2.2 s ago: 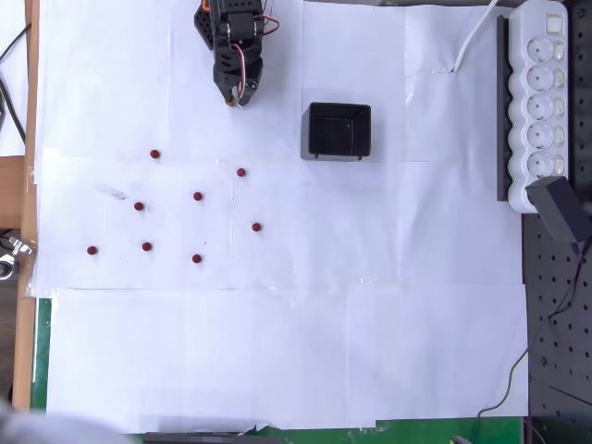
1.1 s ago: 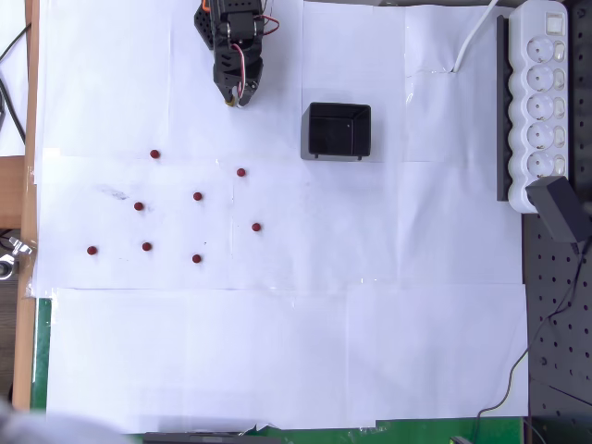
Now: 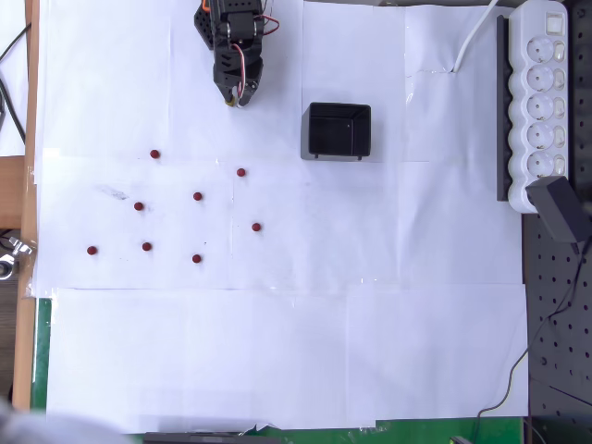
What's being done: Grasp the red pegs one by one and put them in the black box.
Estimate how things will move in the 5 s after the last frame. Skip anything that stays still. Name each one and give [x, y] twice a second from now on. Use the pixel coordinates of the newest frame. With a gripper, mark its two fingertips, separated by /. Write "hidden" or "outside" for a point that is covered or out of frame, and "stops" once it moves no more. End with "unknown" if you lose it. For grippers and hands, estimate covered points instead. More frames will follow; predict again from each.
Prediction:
red peg: [241, 172] [241, 172] [241, 172] [241, 172] [241, 172] [241, 172] [241, 172] [240, 172] [247, 165] [293, 138] [332, 126]
black robot gripper: [230, 104]/[240, 105] [229, 119]/[243, 120] [228, 134]/[245, 135] [227, 150]/[248, 150] [230, 160]/[251, 160] [233, 170]/[255, 170] [234, 174]/[253, 174] [234, 174]/[248, 174] [239, 166]/[254, 165] [285, 138]/[300, 137] [324, 126]/[340, 126]

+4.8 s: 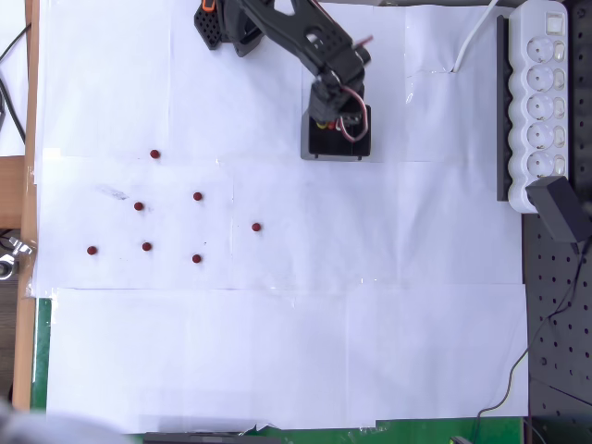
red peg: [154, 154] [154, 154] [154, 154] [154, 154] [154, 154] [154, 154] [155, 154] [155, 154] [155, 154] [155, 154] [167, 154]
black robot gripper: [323, 125]/[339, 124] [327, 129]/[342, 130] [325, 140]/[354, 144] [224, 131]/[256, 136] [174, 135]/[201, 145] [162, 139]/[186, 153] [156, 143]/[180, 158] [152, 147]/[176, 162] [150, 150]/[170, 164] [149, 150]/[164, 160] [161, 151]/[173, 158]

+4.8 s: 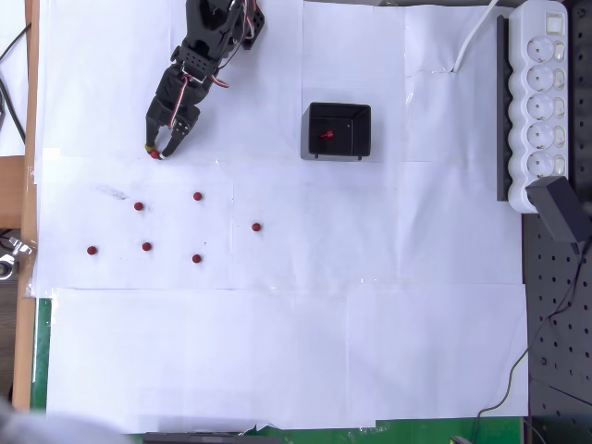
red peg: [327, 135] [327, 135] [327, 135] [327, 135] [324, 144] [322, 151] stops
red peg: [154, 154] [185, 156] [268, 143] [328, 137] [332, 147] [329, 152] stops
black robot gripper: [149, 150]/[161, 157] [179, 153]/[192, 158] [261, 142]/[275, 143] [320, 135]/[336, 137] [328, 136]/[355, 141] [292, 147]/[326, 149] [260, 169]/[293, 167] [246, 192]/[278, 191] [241, 209]/[272, 207] [242, 221]/[275, 218] [244, 228]/[275, 225]

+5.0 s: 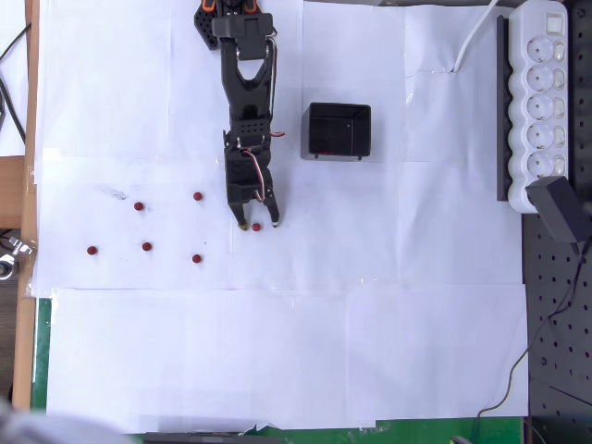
red peg: [256, 227] [255, 227] [253, 227] [262, 215] [300, 169] [331, 132] [330, 140] hidden [323, 133] stops
black robot gripper: [244, 228]/[275, 225] [245, 228]/[266, 227] [245, 228]/[260, 227] [255, 216]/[269, 214] [292, 169]/[307, 168] [322, 131]/[339, 132] [323, 140]/[346, 143] [308, 149]/[341, 150] [231, 171]/[263, 172] [203, 180]/[234, 186] [196, 185]/[226, 191]

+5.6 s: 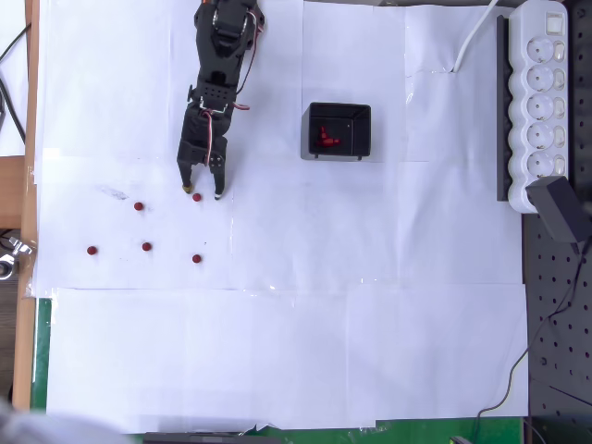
red peg: [197, 196] [196, 196] [195, 197] [193, 197] [272, 155] [310, 138] [320, 136] [328, 134] stops
black robot gripper: [188, 190]/[217, 197] [187, 191]/[212, 198] [187, 193]/[206, 198] [187, 195]/[201, 199] [265, 154]/[280, 155] [301, 139]/[322, 139] [310, 140]/[338, 142] [295, 146]/[330, 150] [199, 167]/[232, 175] [158, 183]/[188, 197] [146, 188]/[176, 204]

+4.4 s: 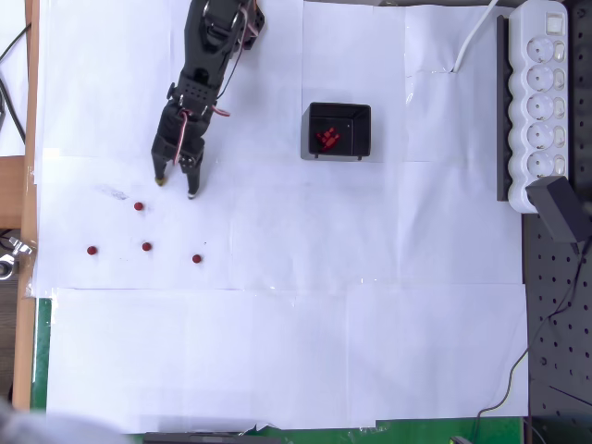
red peg: [139, 206] [139, 206] [139, 206] [139, 206] [139, 207] [157, 198] [199, 174] [241, 151] [272, 144] [300, 141] [327, 138]
black robot gripper: [160, 182]/[191, 196] [148, 187]/[179, 202] [136, 192]/[167, 209] [127, 197]/[158, 215] [130, 202]/[159, 219] [149, 195]/[175, 210] [192, 173]/[213, 181] [234, 151]/[251, 152] [252, 148]/[272, 147] [264, 151]/[290, 148] [276, 154]/[308, 150]

